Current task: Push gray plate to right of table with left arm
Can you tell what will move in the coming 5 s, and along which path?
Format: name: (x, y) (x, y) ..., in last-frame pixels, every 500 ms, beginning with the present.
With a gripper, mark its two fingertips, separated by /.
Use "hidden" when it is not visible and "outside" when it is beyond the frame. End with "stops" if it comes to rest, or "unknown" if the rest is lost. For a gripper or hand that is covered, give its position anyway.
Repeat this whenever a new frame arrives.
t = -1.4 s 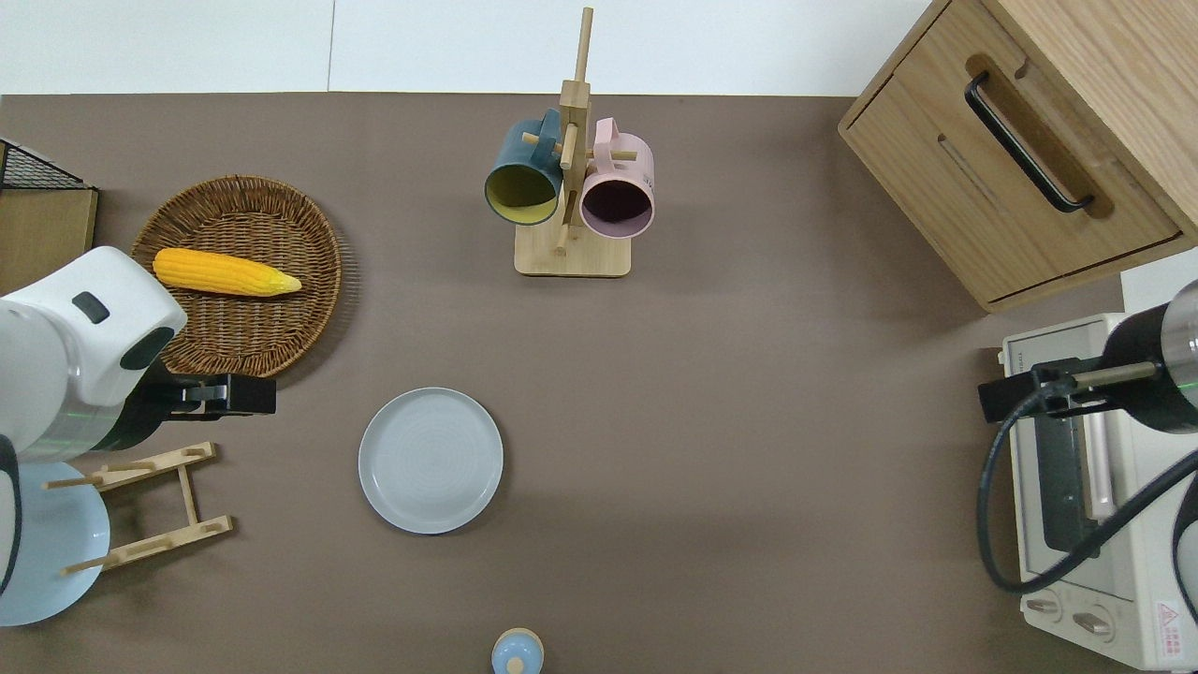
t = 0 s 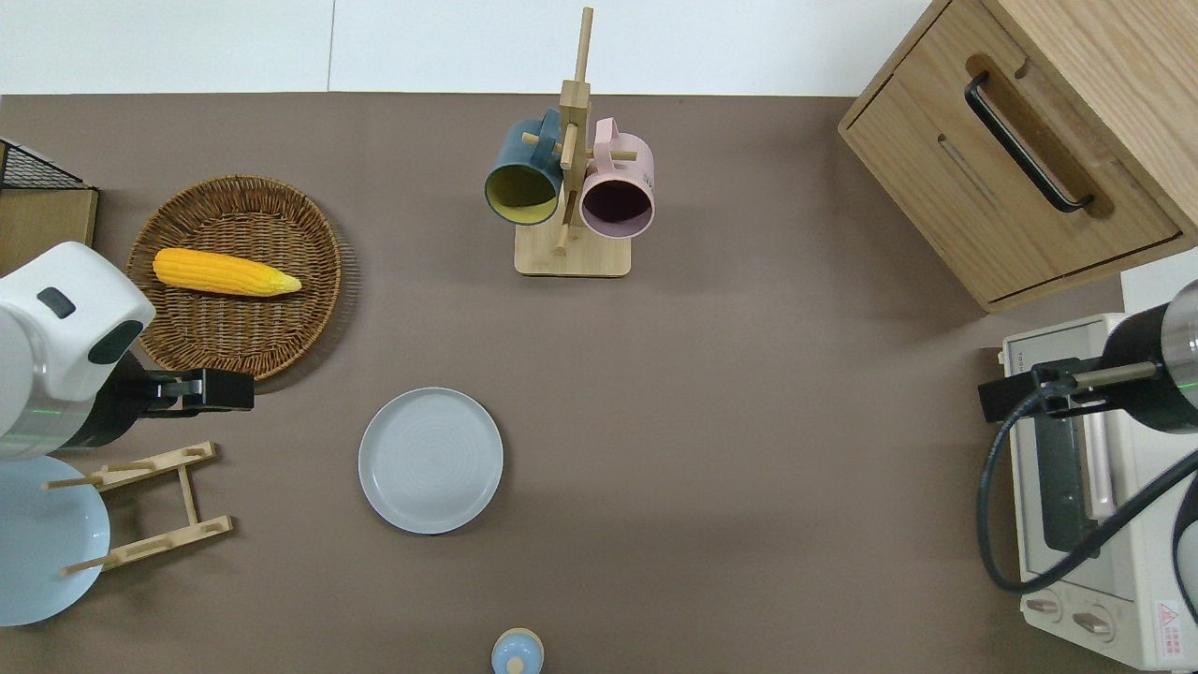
gray plate: (431, 461) (431, 461) (431, 461) (431, 461) (431, 461) (431, 461) (438, 453) (469, 432) (543, 437) (616, 441) (665, 445)
robot's left gripper: (247, 401)/(146, 410) (277, 398)/(187, 407) (305, 412)/(224, 420) (336, 430)/(262, 437) (369, 438)/(305, 443) (388, 444)/(353, 448) (370, 445)/(368, 445) (390, 442)/(388, 442) (472, 446)/(470, 447) (542, 458)/(540, 458) (605, 459)/(603, 460)

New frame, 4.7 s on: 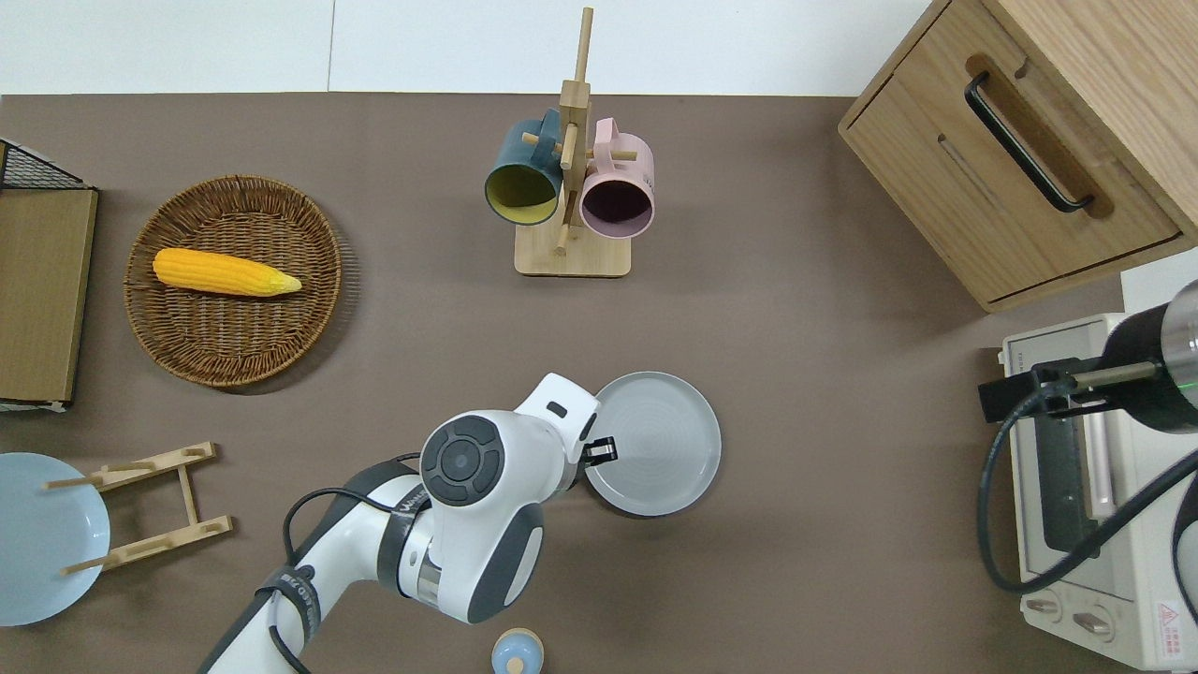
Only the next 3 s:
gray plate: (650, 444) (678, 447) (695, 447) stops
robot's left gripper: (577, 458)/(575, 458) (619, 460)/(617, 460) (640, 460)/(623, 464) (646, 445)/(581, 459) (492, 418)/(415, 426) (361, 395)/(276, 404) (296, 380)/(200, 393)

